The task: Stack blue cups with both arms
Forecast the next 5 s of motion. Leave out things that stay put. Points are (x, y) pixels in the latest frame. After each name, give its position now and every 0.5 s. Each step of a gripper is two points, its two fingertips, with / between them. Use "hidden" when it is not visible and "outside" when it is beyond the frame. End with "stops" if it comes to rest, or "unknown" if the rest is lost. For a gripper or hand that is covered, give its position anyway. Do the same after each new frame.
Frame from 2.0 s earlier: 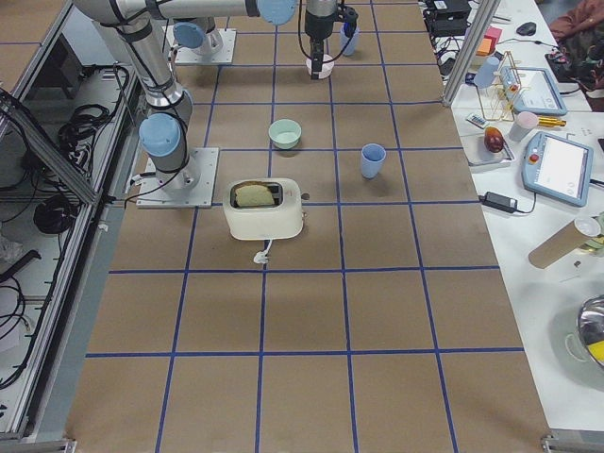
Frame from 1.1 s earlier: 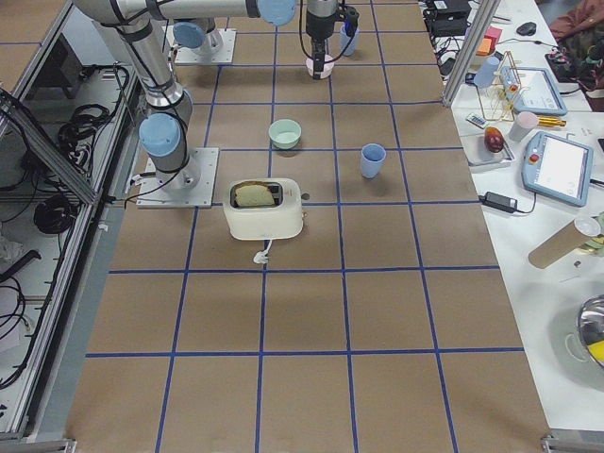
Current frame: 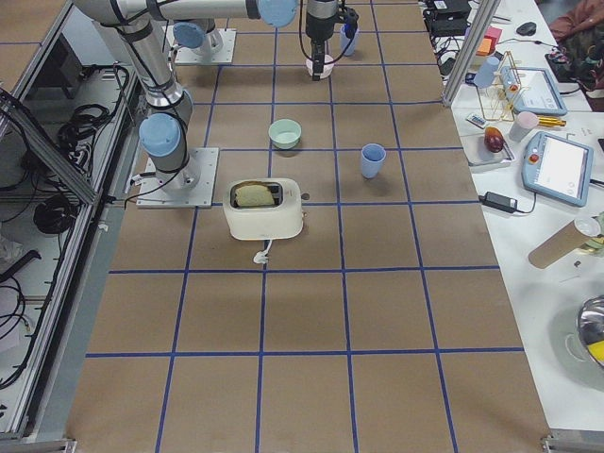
robot's left gripper: outside outside outside outside/(346, 5) (358, 16)/(357, 28) (352, 30)/(351, 41) (350, 34)/(349, 43) (351, 39)/(351, 39) (361, 46)/(361, 47) (348, 70)/(348, 71) (334, 88)/(334, 88)
robot's right gripper: (315, 61)/(316, 80) (316, 61)/(317, 80) (317, 61)/(318, 81) (341, 77)/(341, 97) (367, 113)/(365, 134) (383, 134)/(385, 155) (382, 145)/(385, 166) (378, 152)/(381, 172) (373, 163)/(374, 169) (372, 162)/(372, 163) (374, 152)/(374, 153)

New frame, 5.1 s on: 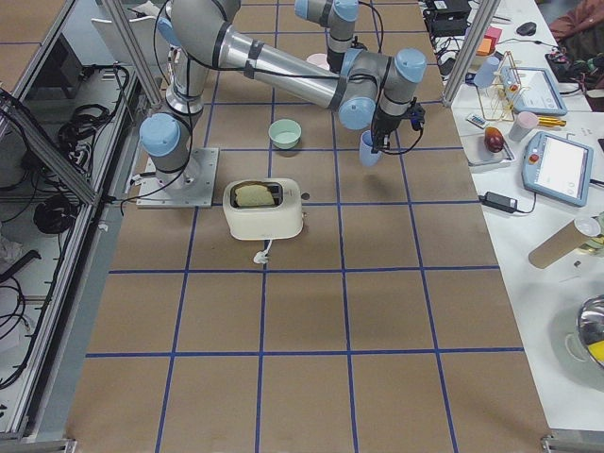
blue cup: (371, 148) (370, 146) (369, 144) (359, 113) (351, 88) (344, 77) (337, 66) (335, 70) (335, 79) (334, 85) (334, 85)
robot's left gripper: (333, 89)/(333, 90) (334, 93)/(335, 96) (343, 57)/(346, 70) (340, 4)/(339, 16) outside outside outside stops
robot's right gripper: (374, 152)/(374, 152) (372, 151)/(373, 151) (372, 147)/(372, 148) (364, 116)/(364, 117) (351, 82)/(351, 83) (340, 68)/(340, 69) (338, 67)/(338, 68) (336, 71)/(336, 72) (336, 73)/(336, 74) (343, 64)/(343, 79) (348, 64)/(346, 83)

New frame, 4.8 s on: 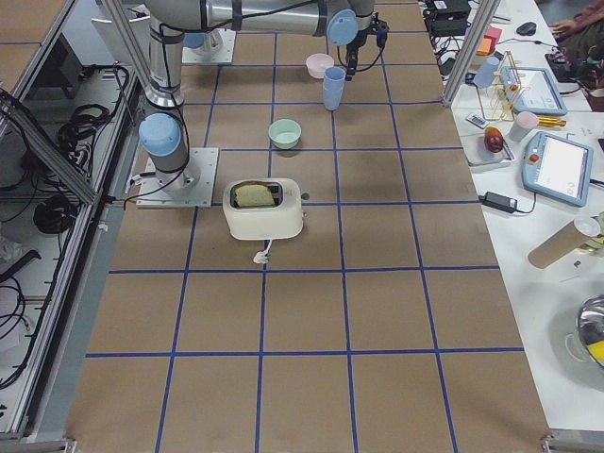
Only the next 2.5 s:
robot's right gripper: (349, 62)/(348, 80) (338, 61)/(338, 80) (326, 62)/(326, 81) (322, 60)/(321, 79) stops

